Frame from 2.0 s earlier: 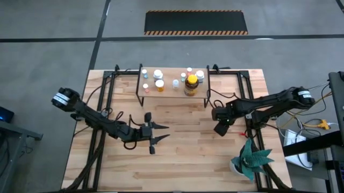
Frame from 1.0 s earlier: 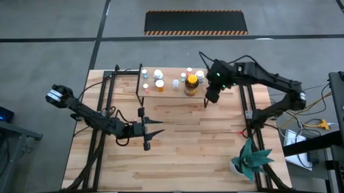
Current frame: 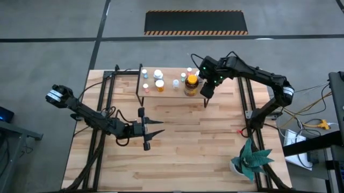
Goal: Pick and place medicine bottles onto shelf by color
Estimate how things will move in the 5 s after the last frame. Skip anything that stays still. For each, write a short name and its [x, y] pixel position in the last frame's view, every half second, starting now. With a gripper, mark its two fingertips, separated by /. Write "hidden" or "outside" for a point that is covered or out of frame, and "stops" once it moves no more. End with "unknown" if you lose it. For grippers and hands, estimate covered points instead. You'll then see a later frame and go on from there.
robot's left gripper: [164, 123]/[165, 129] [164, 123]/[165, 129] [164, 123]/[165, 129] [164, 123]/[165, 129] [164, 123]/[164, 129] [164, 123]/[165, 129] [166, 124]/[167, 130] [163, 120]/[164, 127] [146, 113]/[147, 119] [140, 112]/[141, 117] [139, 111]/[140, 116]
robot's right gripper: [205, 87]/[206, 84] [205, 87]/[207, 84] [205, 87]/[206, 84] [204, 88]/[206, 84] [202, 87]/[205, 83] [201, 83]/[203, 79] [204, 108]/[204, 104] [206, 135]/[205, 133] [199, 114]/[199, 114] [207, 112]/[207, 112] [214, 112]/[214, 112]

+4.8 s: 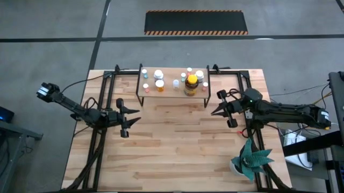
robot's left gripper: [140, 111]/[141, 117] [137, 110]/[138, 116] [131, 107]/[132, 112] [130, 107]/[131, 112] [131, 107]/[132, 112] [131, 107]/[132, 112] [131, 107]/[132, 112] [132, 108]/[133, 113] stops
robot's right gripper: [211, 113]/[211, 113] [217, 111]/[217, 111] [220, 110]/[220, 110] [218, 113]/[218, 113] [215, 103]/[215, 103] [216, 100]/[216, 100] [217, 105]/[217, 105] [217, 111]/[217, 111] stops

